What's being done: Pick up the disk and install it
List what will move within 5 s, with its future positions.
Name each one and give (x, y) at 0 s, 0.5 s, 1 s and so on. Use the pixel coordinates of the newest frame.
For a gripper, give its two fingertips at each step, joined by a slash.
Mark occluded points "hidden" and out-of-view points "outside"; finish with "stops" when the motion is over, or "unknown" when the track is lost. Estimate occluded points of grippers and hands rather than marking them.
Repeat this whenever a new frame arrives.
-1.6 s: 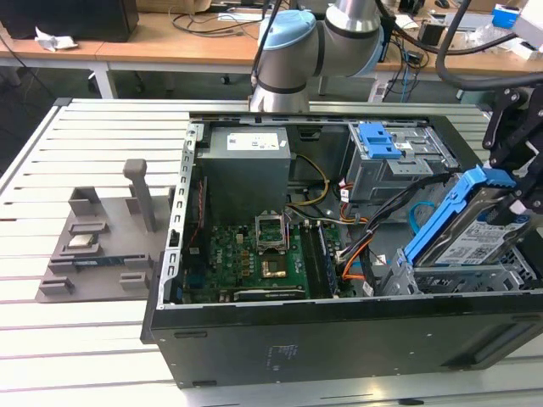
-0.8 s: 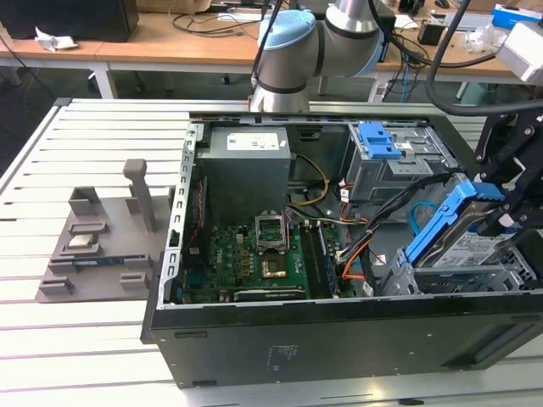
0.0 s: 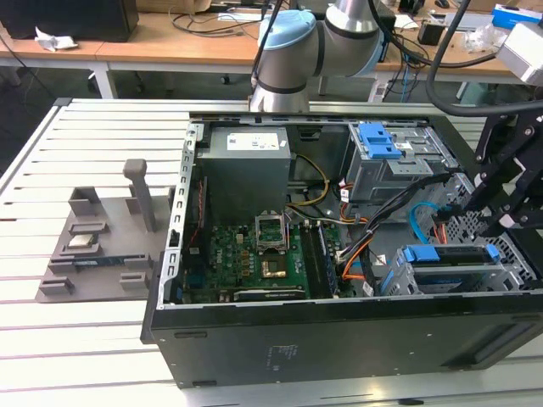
gripper: (473, 202)/(490, 228) (477, 210)/(485, 221) (481, 215)/(481, 216) (489, 208)/(489, 208) (475, 195)/(475, 195) (467, 199)/(467, 199) (466, 197)/(468, 201) (462, 192)/(470, 204) (457, 185)/(465, 197) (456, 187)/(463, 199) (453, 191)/(461, 203)

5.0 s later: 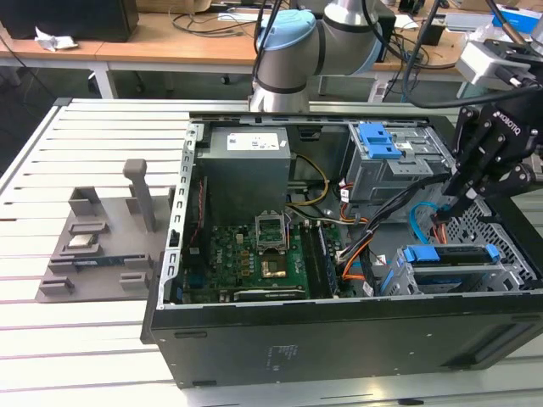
red and orange power cable with black plug: (441, 225) (441, 225) (441, 225) (441, 225) (441, 225) (441, 225) (440, 225) (448, 228) (454, 232) (456, 234) (458, 236)
gripper: (453, 191)/(461, 203) (453, 193)/(460, 205) (454, 192)/(461, 204) (456, 191)/(463, 203) (458, 189)/(466, 200) (457, 200)/(463, 208) (459, 203)/(461, 206) (465, 213)/(468, 217) (471, 225)/(474, 229) (472, 233)/(475, 237) (473, 234)/(476, 238)

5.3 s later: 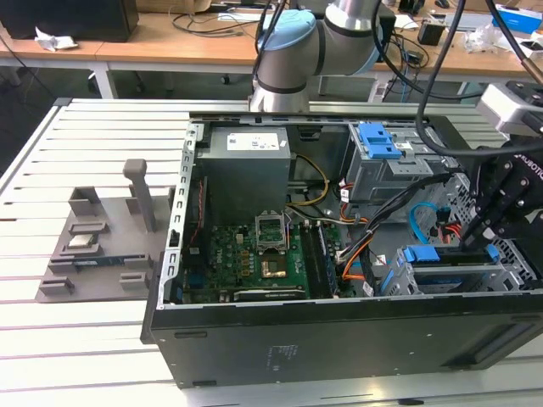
gripper: (473, 235)/(476, 239) (474, 236)/(477, 240) (474, 237)/(477, 241) (475, 238)/(477, 242) (474, 240)/(476, 244) (474, 234)/(480, 243) (484, 222)/(488, 227) (496, 209)/(497, 210) (496, 209)/(497, 209) (496, 209)/(497, 209) (493, 205)/(500, 214)

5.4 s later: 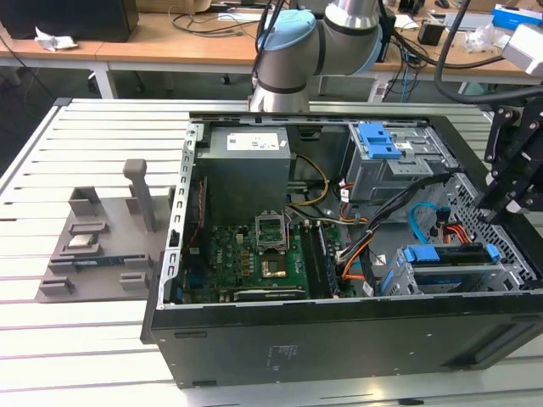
blue SATA data cable: (423, 216) (423, 216) (423, 217) (424, 217) (425, 217) (427, 220) (431, 224) (436, 226) stops
gripper: (489, 203)/(499, 216) (470, 199)/(479, 212) (444, 202)/(452, 215) (439, 204)/(448, 216) (442, 208)/(445, 212) (444, 212)/(447, 216) (449, 226)/(452, 230) (457, 235)/(459, 239) (457, 235)/(460, 239) (456, 237)/(459, 241) (455, 239)/(457, 243)

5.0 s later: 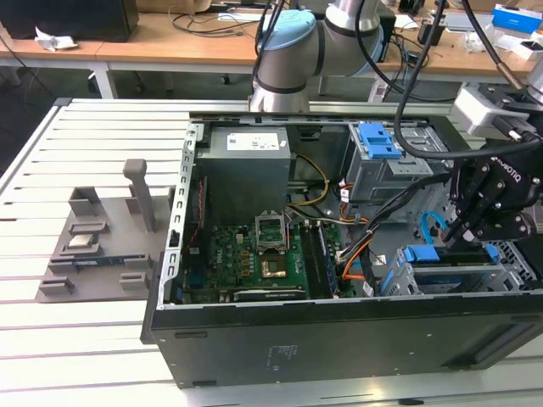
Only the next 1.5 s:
gripper: (455, 239)/(457, 243) (453, 236)/(459, 245) (466, 220)/(466, 221) (477, 204)/(477, 204)

